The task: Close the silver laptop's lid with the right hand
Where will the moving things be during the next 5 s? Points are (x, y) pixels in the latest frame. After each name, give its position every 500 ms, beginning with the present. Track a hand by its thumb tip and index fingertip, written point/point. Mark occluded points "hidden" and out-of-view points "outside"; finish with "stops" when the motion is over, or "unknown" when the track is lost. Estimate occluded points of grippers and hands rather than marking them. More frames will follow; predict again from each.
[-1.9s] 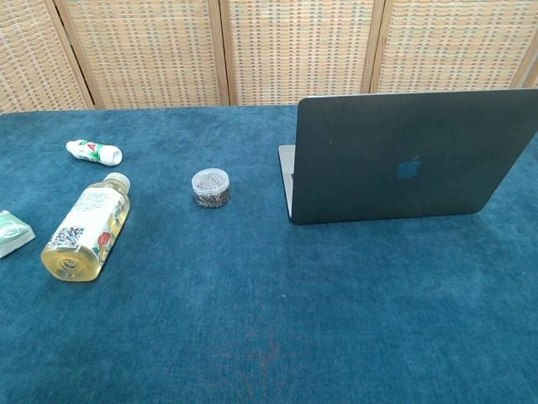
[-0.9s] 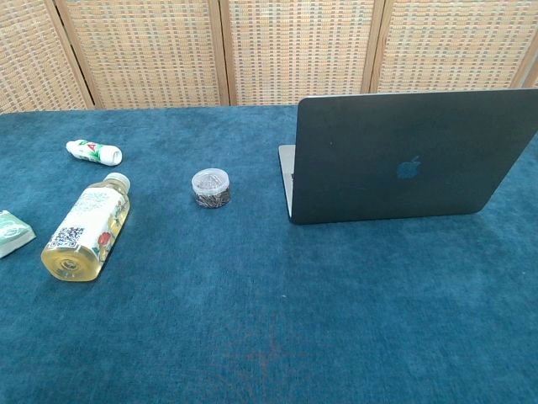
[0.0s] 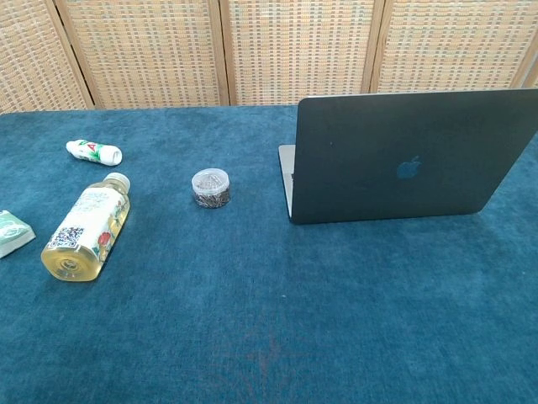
silver laptop: (405, 156) (405, 156) (405, 156) (405, 156) (405, 156) (405, 156) (405, 156) (405, 155) (402, 152) (398, 149) (395, 147)
right five-fingered robot hand: outside outside outside (497, 128)/(473, 29) (448, 112)/(424, 19) (439, 106)/(415, 22) (430, 103)/(406, 29) (419, 105)/(395, 35) (410, 102)/(383, 35) (400, 98)/(372, 40) (392, 94)/(363, 42)

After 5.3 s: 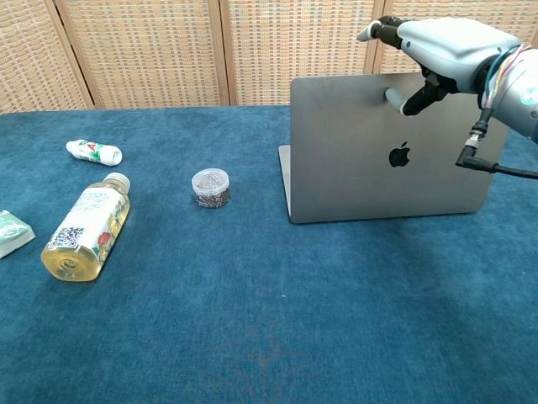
silver laptop: (393, 146) (391, 146) (390, 146) (389, 146) (388, 146) (387, 146) (385, 147) (383, 148) (382, 150) stops
right five-fingered robot hand: (388, 92)/(359, 38) (383, 91)/(355, 39) (378, 91)/(350, 45) (375, 91)/(348, 48) (376, 91)/(349, 38) (377, 91)/(351, 30) (375, 92)/(350, 32) (372, 94)/(347, 37) (370, 97)/(346, 43) (371, 99)/(345, 46) (371, 102)/(345, 48)

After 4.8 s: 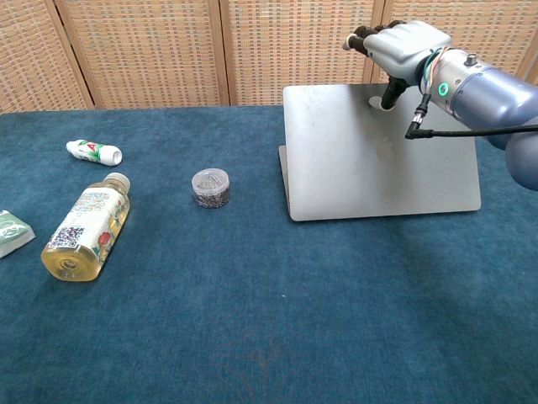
silver laptop: (380, 151) (379, 153) (378, 154) (376, 157) (376, 159) (375, 161) (374, 162) (373, 164) (373, 166) (372, 168) (372, 173)
right five-fingered robot hand: (371, 101)/(345, 47) (372, 104)/(345, 49) (371, 106)/(345, 53) (371, 111)/(345, 65) (370, 116)/(344, 70) (372, 120)/(346, 74) (373, 125)/(346, 80) (373, 129)/(346, 84) (374, 134)/(348, 89) (379, 143)/(353, 96) (392, 153)/(362, 101)

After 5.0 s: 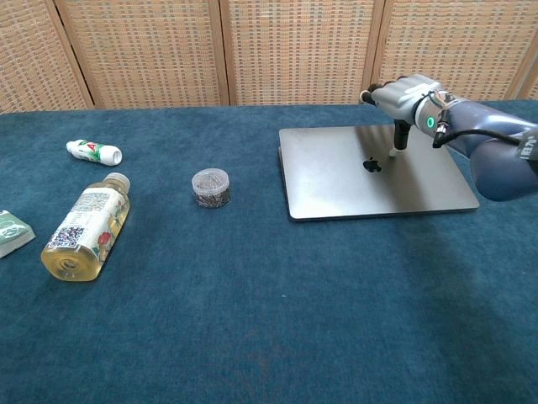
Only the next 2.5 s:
right five-fingered robot hand: (392, 153)/(362, 101) (391, 162)/(360, 106) (400, 146)/(369, 86) (430, 103)/(410, 27) (475, 125)/(464, 32) outside

